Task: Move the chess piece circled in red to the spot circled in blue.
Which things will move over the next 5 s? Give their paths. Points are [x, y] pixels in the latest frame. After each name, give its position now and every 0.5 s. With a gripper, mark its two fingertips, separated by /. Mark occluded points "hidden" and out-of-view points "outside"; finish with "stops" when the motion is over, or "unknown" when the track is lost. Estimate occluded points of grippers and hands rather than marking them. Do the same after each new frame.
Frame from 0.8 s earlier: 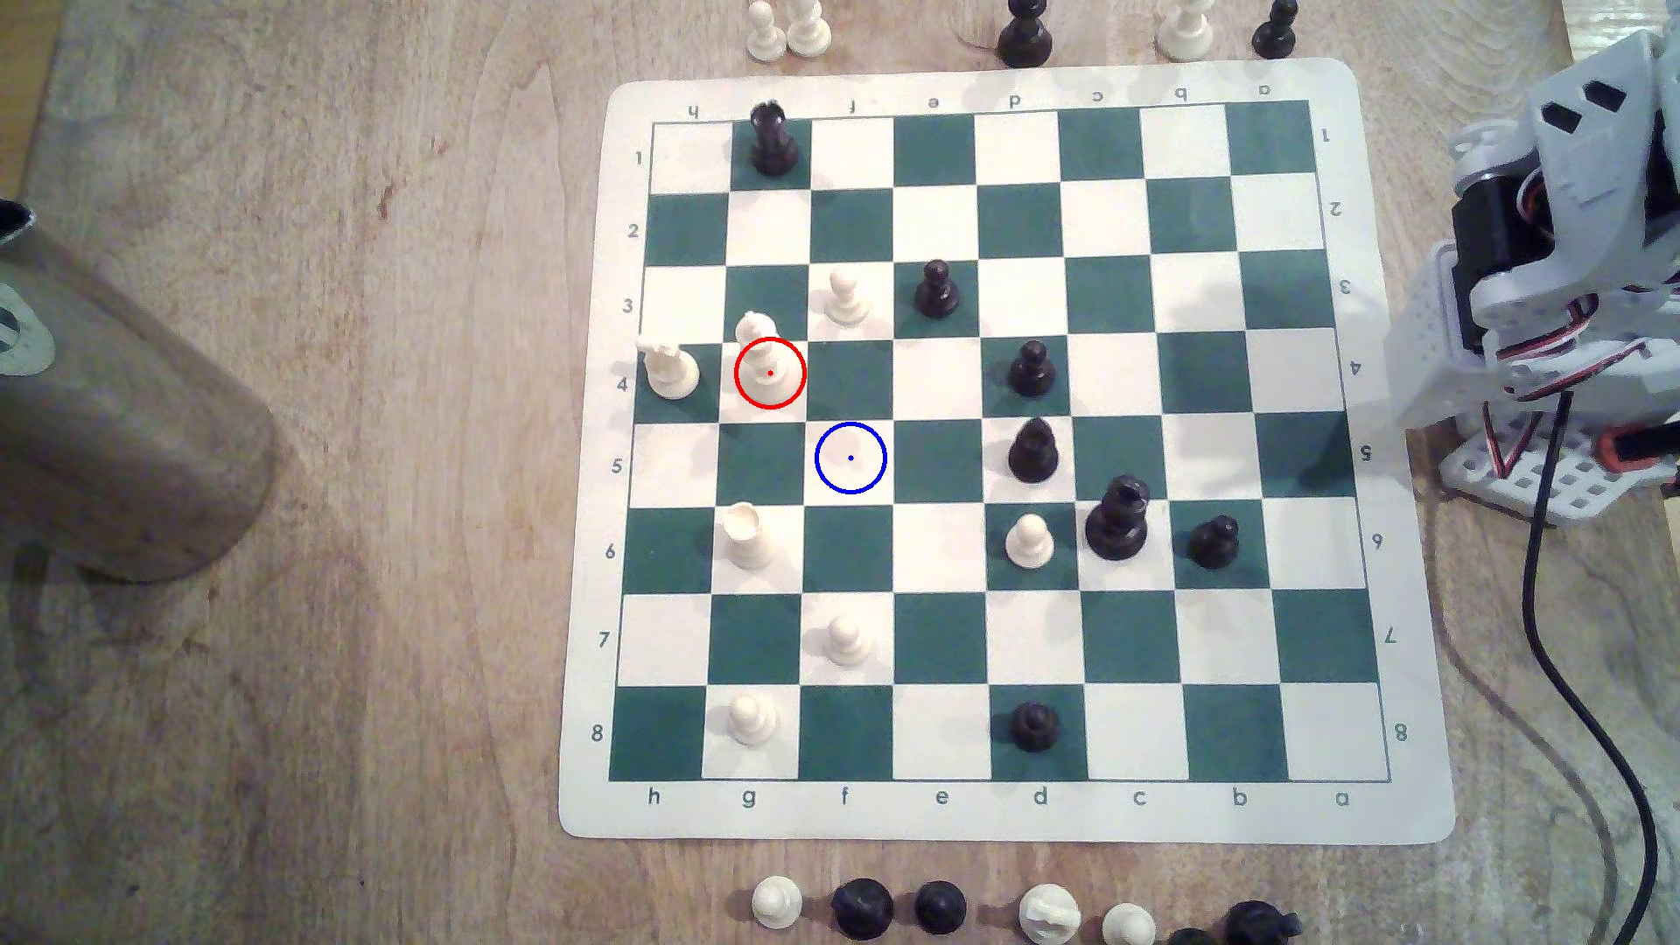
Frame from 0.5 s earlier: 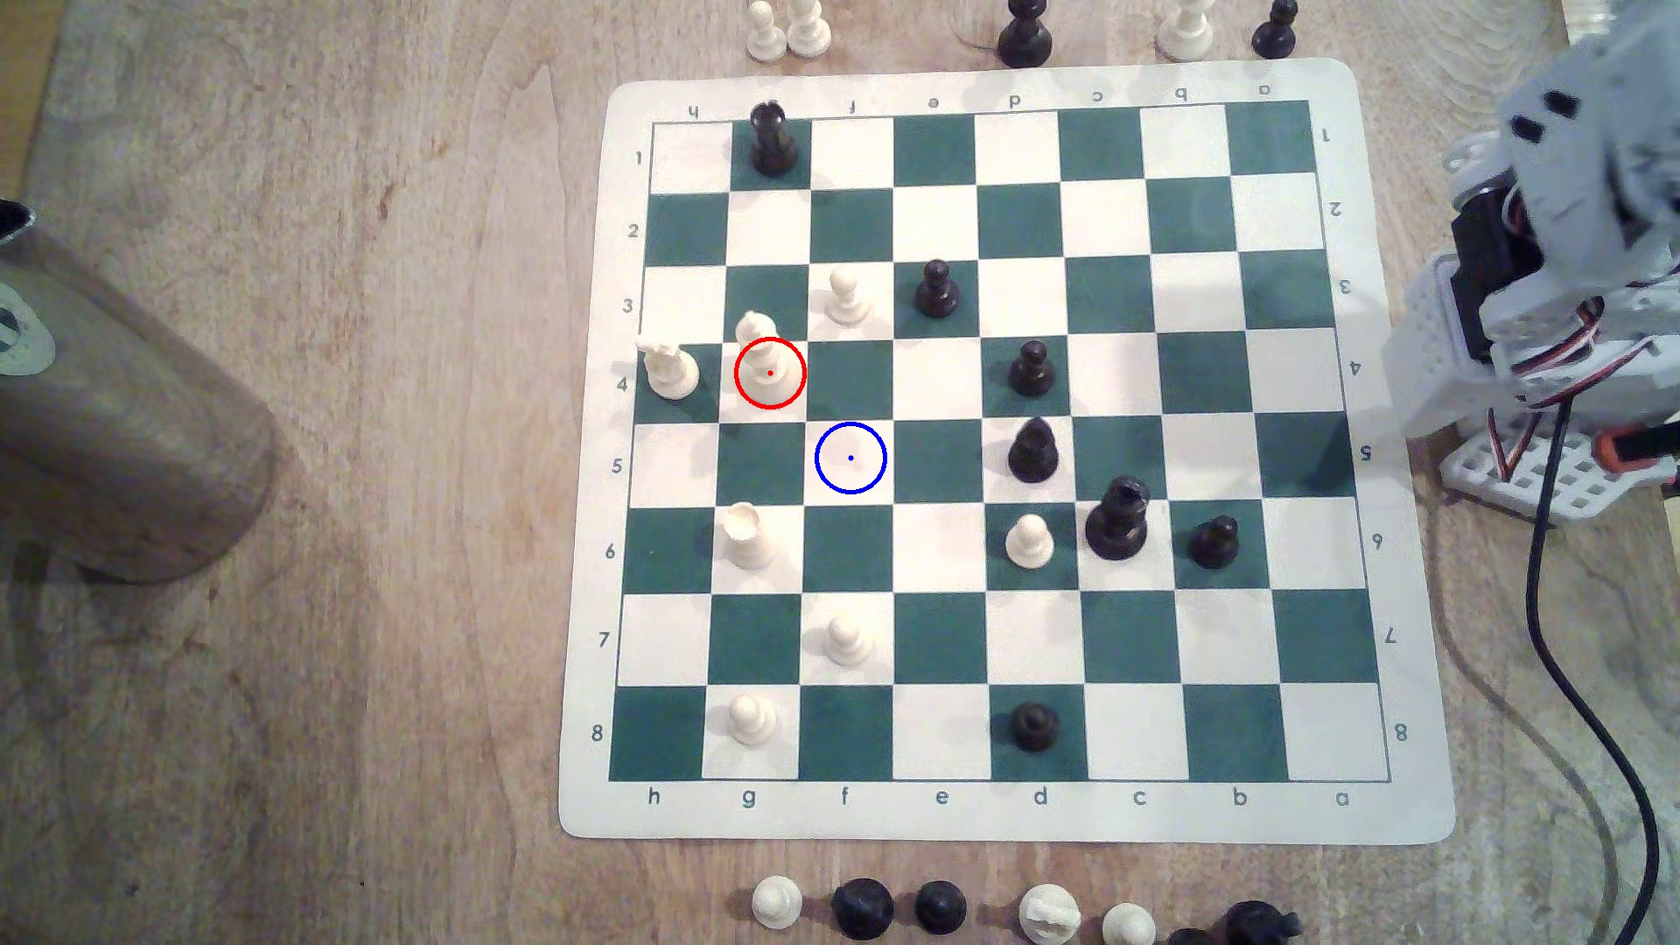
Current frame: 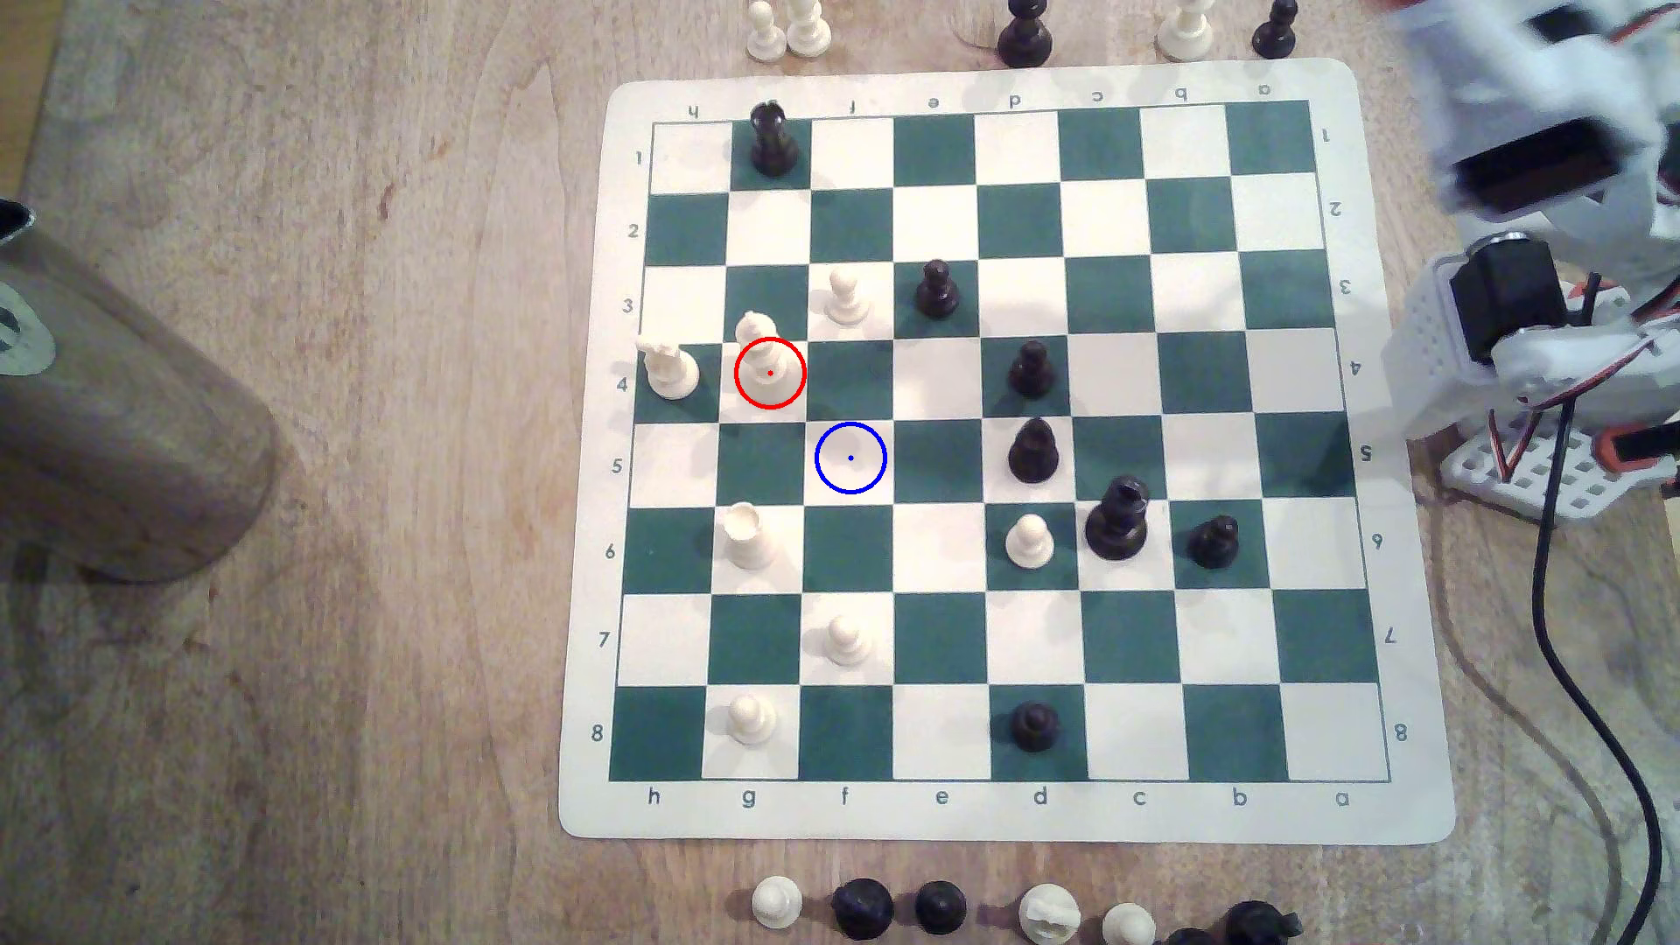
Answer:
gripper: outside [1076, 174]/[1076, 156] [976, 288]/[972, 243] [795, 290]/[804, 232] [730, 292]/[744, 236] [722, 334]/[737, 276] [730, 349]/[744, 294] [738, 352]/[752, 298] [738, 377]/[751, 320] [728, 375]/[739, 326] [740, 379]/[743, 364]

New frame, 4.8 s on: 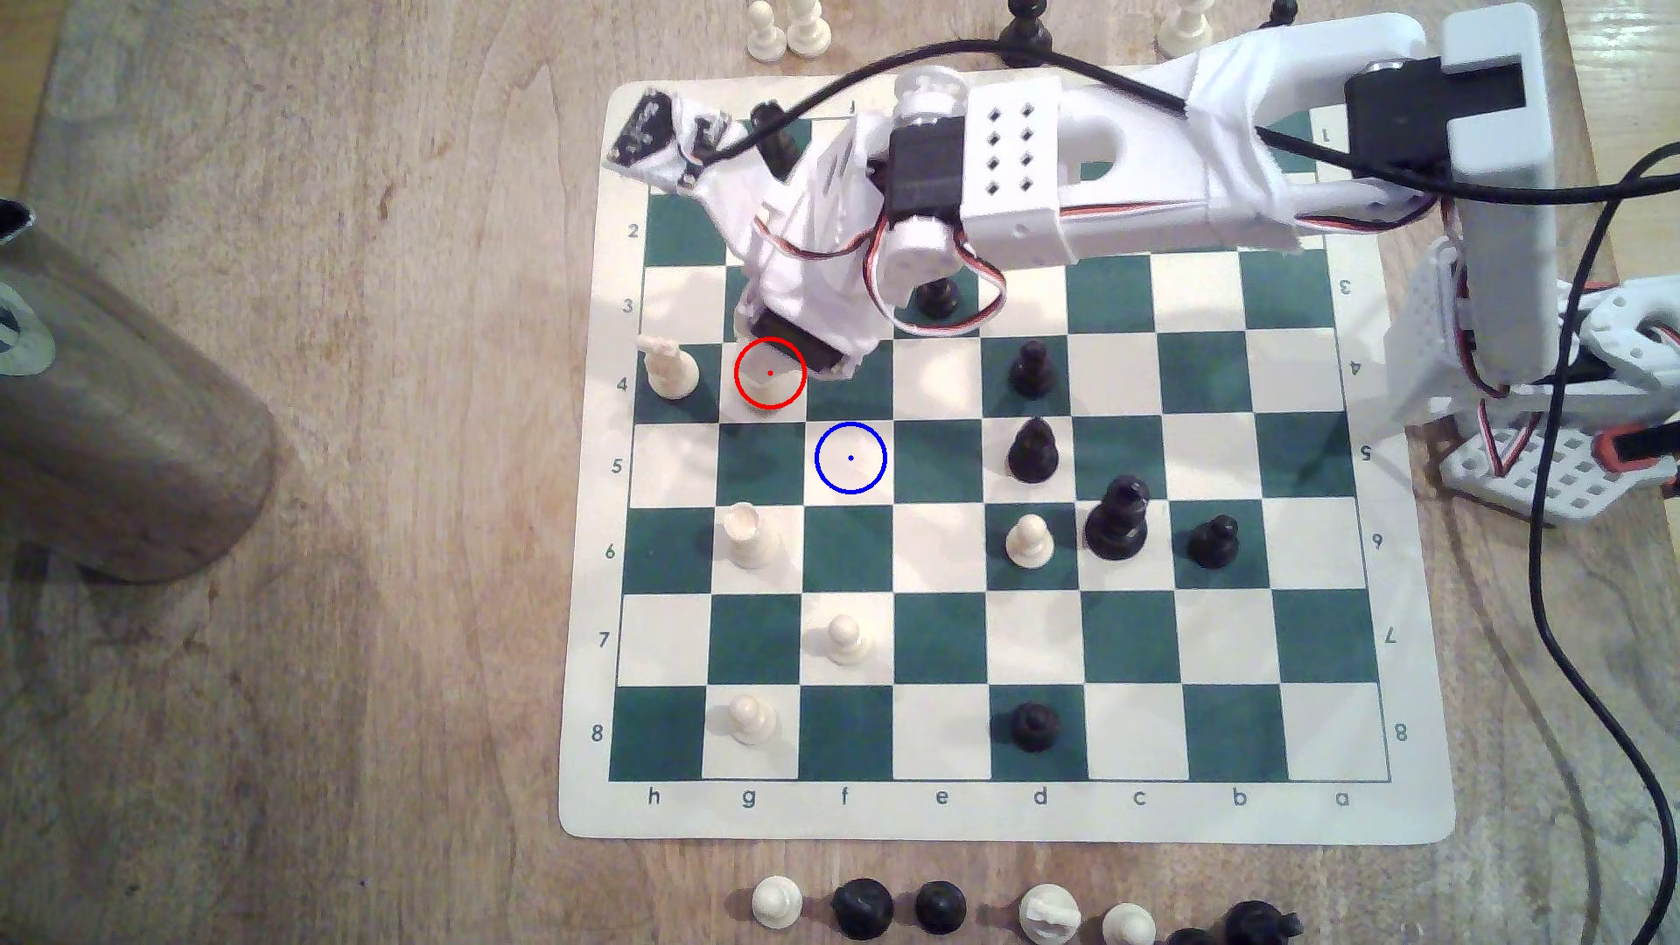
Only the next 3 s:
white chess king: [764, 357] [777, 378] [790, 398] [801, 415] hidden hidden hidden
gripper: [739, 378]/[744, 357] [742, 358]/[745, 343] [771, 362]/[772, 346] [863, 475]/[861, 458] [875, 479]/[873, 463] [884, 475]/[882, 459] [863, 468]/[857, 390]

